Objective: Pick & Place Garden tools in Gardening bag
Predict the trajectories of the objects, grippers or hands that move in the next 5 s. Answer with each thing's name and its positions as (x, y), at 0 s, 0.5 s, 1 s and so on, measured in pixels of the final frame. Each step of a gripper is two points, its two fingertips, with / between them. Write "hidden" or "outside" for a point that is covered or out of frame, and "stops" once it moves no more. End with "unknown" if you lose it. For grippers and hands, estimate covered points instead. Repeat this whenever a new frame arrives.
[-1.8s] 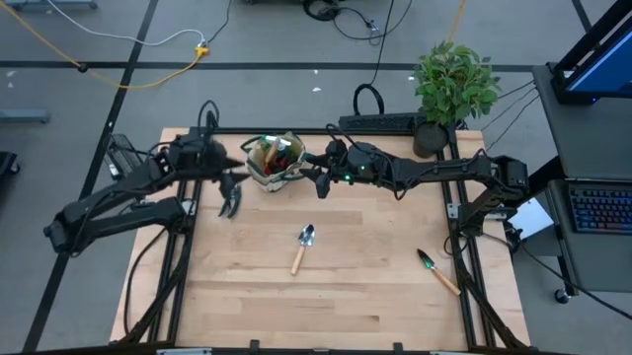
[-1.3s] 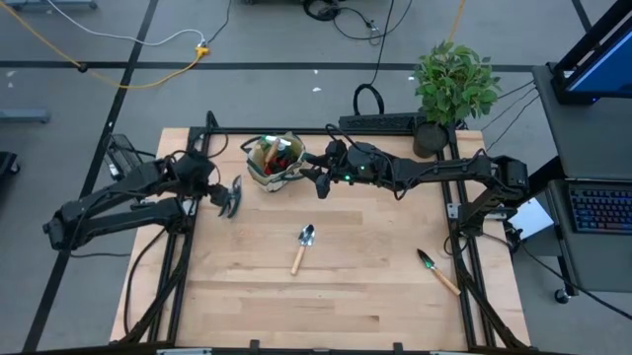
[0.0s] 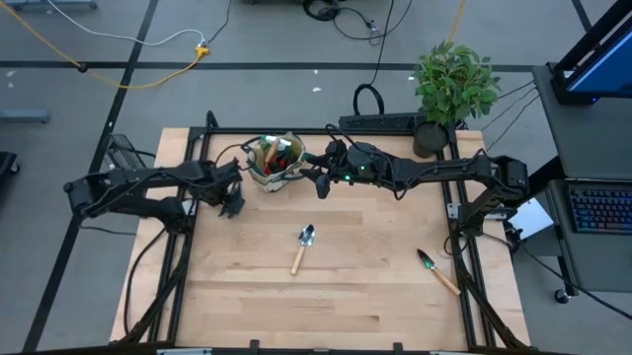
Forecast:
green pruning shears: (232, 198) (232, 198) (232, 194) (232, 181) (237, 170) (259, 163) (285, 162) (300, 165) (303, 170) stops
robot's left gripper: (216, 204)/(228, 210) (220, 206)/(227, 209) (225, 203)/(228, 204) (222, 192)/(224, 193) (228, 173)/(230, 174) (255, 170)/(257, 170) (283, 168)/(284, 167) (296, 173)/(298, 173) (297, 181)/(298, 181) stops
robot's right gripper: (300, 170)/(306, 160) (300, 170)/(306, 160) (299, 169)/(306, 160) (299, 169)/(305, 160) (294, 175)/(297, 160) (292, 178)/(295, 161) (294, 174)/(297, 158) (296, 177)/(298, 162) (298, 182)/(299, 170) (297, 188)/(297, 178) (299, 186)/(299, 177)

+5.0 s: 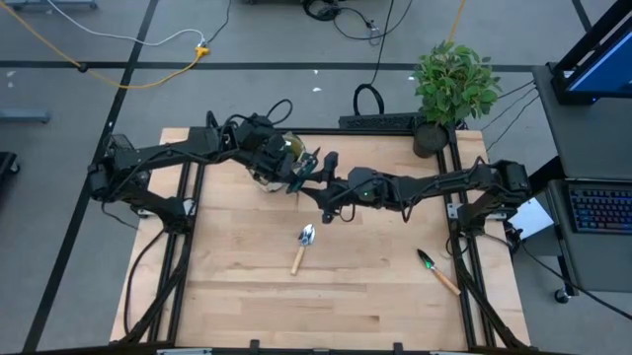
green pruning shears: (303, 173) (307, 177) (303, 179) (303, 180) (304, 183) (302, 175) (299, 160) (296, 145) (294, 138) stops
robot's left gripper: (297, 182)/(298, 182) (301, 186)/(303, 186) (303, 186)/(304, 186) (303, 186)/(304, 186) (301, 176)/(305, 177) (295, 160)/(299, 162) (277, 138)/(281, 141) (258, 121)/(261, 125) (241, 120)/(244, 125) (234, 131)/(237, 137) (234, 138)/(237, 143)
robot's right gripper: (299, 186)/(299, 177) (301, 185)/(301, 175) (302, 183)/(302, 179) (302, 183)/(303, 179) (304, 181)/(305, 178) (306, 184)/(307, 180) (303, 164)/(304, 161) (301, 131)/(303, 129) (294, 123)/(296, 121) stops

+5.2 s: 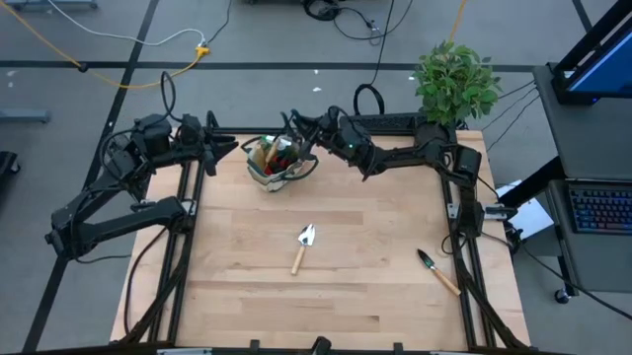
green pruning shears: (291, 133) (291, 135) (290, 137) (289, 138) (289, 139) (289, 139) (289, 139) (288, 140) (287, 141) (286, 144) (285, 149)
robot's right gripper: (293, 119)/(295, 117) (294, 118)/(296, 116) (291, 124)/(293, 121) (291, 125)/(292, 123) (290, 128)/(294, 124) (289, 130)/(295, 122) (282, 131)/(288, 122) (279, 135)/(286, 124) (282, 133)/(285, 128) (283, 131)/(285, 128) (285, 141)/(288, 136)

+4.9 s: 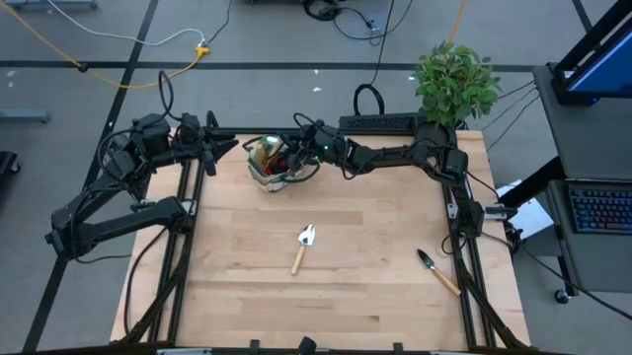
robot's right gripper: (284, 139)/(287, 135) (284, 135)/(289, 128) (282, 130)/(285, 126) (284, 153)/(284, 153) (343, 192)/(343, 192) (404, 229)/(404, 228) (440, 264)/(440, 261) (444, 283)/(449, 272) (444, 290)/(453, 280) (439, 291)/(449, 284) (443, 290)/(448, 287)

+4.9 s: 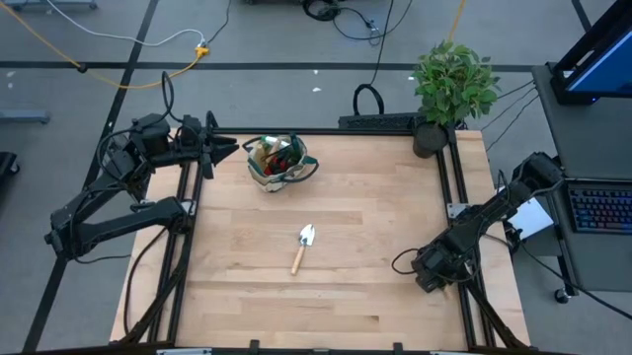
narrow trowel with wooden handle: (434, 269) (430, 271) hidden (349, 203) (342, 196) (335, 184) (331, 175) (329, 175) (324, 181) (320, 185) (319, 186)
robot's left gripper: (236, 141)/(238, 146) (237, 142)/(238, 147) (239, 151)/(239, 157) (239, 163)/(237, 166) (240, 172)/(238, 175) (256, 166)/(253, 167) (285, 167)/(282, 166) (305, 171)/(303, 168) (320, 173)/(318, 167) (324, 180)/(323, 174) (323, 190)/(321, 184)
robot's right gripper: (442, 291)/(449, 287) (441, 292)/(444, 290) (397, 283)/(400, 281) (354, 239)/(355, 236) (330, 200)/(331, 195) (323, 174)/(324, 170) (321, 164)/(323, 160) (326, 156)/(327, 154) (323, 163)/(323, 161) (316, 171)/(315, 169) (316, 169)/(316, 167)

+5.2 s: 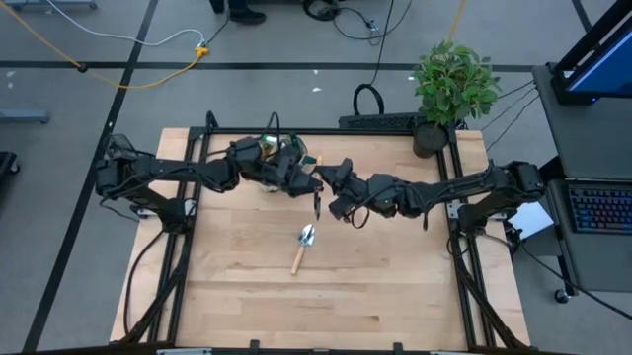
narrow trowel with wooden handle: (318, 186) (318, 190) (318, 193) (317, 201) (315, 206) (316, 200) (308, 175) (292, 142) (293, 141) (292, 144) (290, 147)
robot's left gripper: (323, 190)/(322, 185) (323, 185)/(322, 182) (323, 185)/(323, 184) (321, 196)/(321, 195) (320, 203)/(320, 203) (322, 199)/(321, 200) (310, 165)/(311, 167) (294, 135)/(296, 138) stops
robot's right gripper: (315, 171)/(315, 169) (314, 175)/(314, 173) (314, 175)/(314, 172) (319, 168)/(319, 164) (325, 155)/(326, 150) (331, 147)/(334, 141) (343, 142)/(349, 137) stops

